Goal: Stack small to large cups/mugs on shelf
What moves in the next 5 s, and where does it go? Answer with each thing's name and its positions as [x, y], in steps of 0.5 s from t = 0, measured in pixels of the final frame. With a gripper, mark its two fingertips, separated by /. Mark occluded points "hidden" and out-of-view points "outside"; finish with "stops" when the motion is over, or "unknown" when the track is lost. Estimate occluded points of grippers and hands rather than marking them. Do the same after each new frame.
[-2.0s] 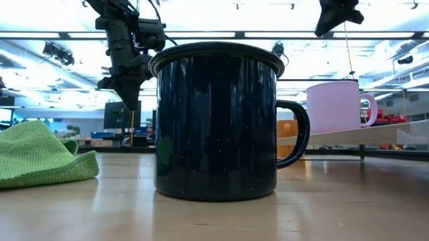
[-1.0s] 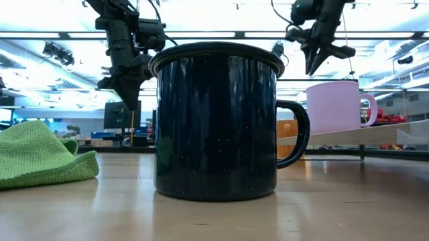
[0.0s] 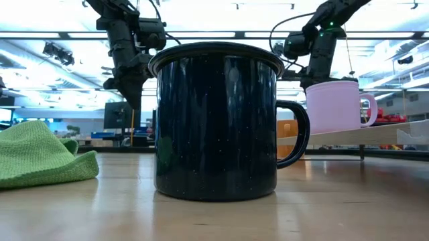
orange faceted cup: [282, 139] [282, 139] [282, 139] [282, 139] [282, 139] [282, 139] [282, 139] [282, 139] [282, 138] [282, 138] [280, 122]
robot's right gripper: [309, 109]/[313, 109] [304, 112]/[310, 113] [303, 112]/[309, 113] [299, 117]/[305, 118] [305, 113]/[311, 114] [306, 113]/[312, 114] [306, 123]/[312, 123] [303, 128]/[309, 128] [303, 128]/[305, 128] [303, 127]/[303, 128] [295, 115]/[296, 115]

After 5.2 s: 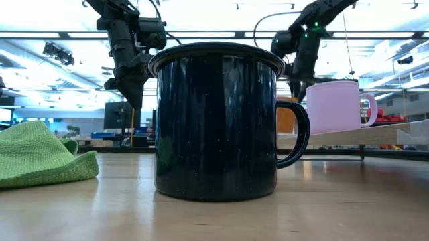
orange faceted cup: [279, 116] [283, 78] hidden hidden hidden hidden [395, 20] [405, 47] [394, 50] [399, 64] [402, 74]
robot's right gripper: [295, 105]/[296, 105] [299, 68]/[299, 68] [300, 37]/[301, 37] [292, 5]/[293, 5] outside outside [384, 10]/[383, 11] [372, 30]/[370, 31] [362, 37]/[361, 38] [374, 54]/[373, 55] [371, 65]/[369, 66]

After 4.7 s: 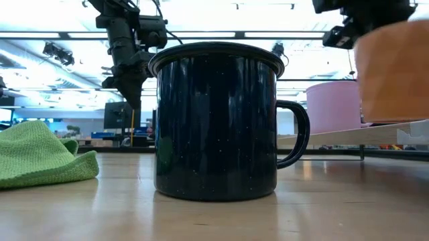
orange faceted cup: [404, 72] [401, 76] [399, 80] [397, 84] [394, 83] [393, 82] stops
robot's right gripper: [375, 61]/[374, 62] [366, 68]/[365, 69] [360, 73]/[359, 73] [363, 77]/[362, 77] [361, 75]/[360, 76] [362, 74]/[360, 75] [363, 73]/[359, 76] [360, 72]/[355, 75] [360, 72]/[355, 75] [360, 72]/[355, 75] [361, 70]/[351, 76]

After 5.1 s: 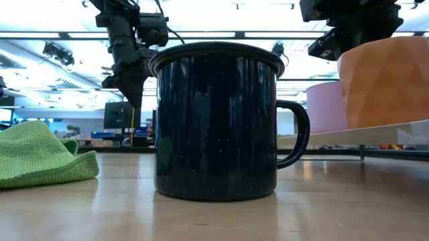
robot's left gripper: [138, 108]/[140, 107] [138, 108]/[140, 107] [151, 100]/[153, 98] [175, 66]/[175, 64] [172, 57]/[172, 55] [187, 45]/[188, 44] [191, 39]/[193, 37] [150, 41]/[160, 34] [144, 37]/[165, 29] [153, 57]/[174, 48] [145, 68]/[171, 59]
robot's right gripper: [362, 69]/[351, 76] [342, 32]/[333, 40] outside outside outside outside outside outside stops

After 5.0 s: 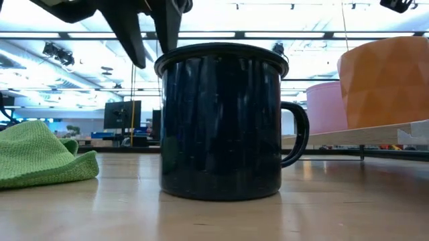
dark blue speckled mug: [223, 122] [250, 123] [245, 123] [256, 101] [272, 75] [285, 33] [296, 5] [339, 5] [364, 13] [362, 17] [373, 31]
robot's left gripper: [145, 68]/[171, 59] [182, 77]/[206, 70] [179, 117]/[204, 112] [189, 116]/[206, 112] [198, 114]/[202, 113] [225, 27]/[229, 26] outside outside [304, 11]/[307, 9] [288, 19]/[292, 17] [303, 46]/[307, 43]

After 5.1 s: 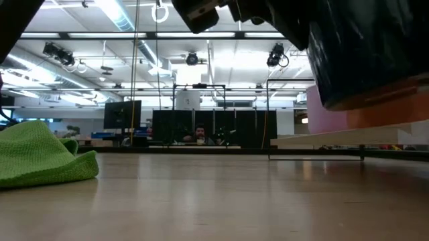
dark blue speckled mug: [377, 35] [369, 40] [370, 55] [390, 47] [402, 38] [402, 42] [399, 49] [399, 54] [401, 54] [398, 54] [379, 56]
robot's left gripper: [305, 45]/[310, 43] [298, 50]/[303, 48] [298, 67]/[302, 65] [323, 56]/[327, 54] [332, 50]/[339, 46] [330, 53]/[344, 45] [330, 52]/[349, 41] [330, 53]/[358, 36] [332, 48]/[363, 29] [316, 38]/[349, 18] [275, 22]/[303, 4]

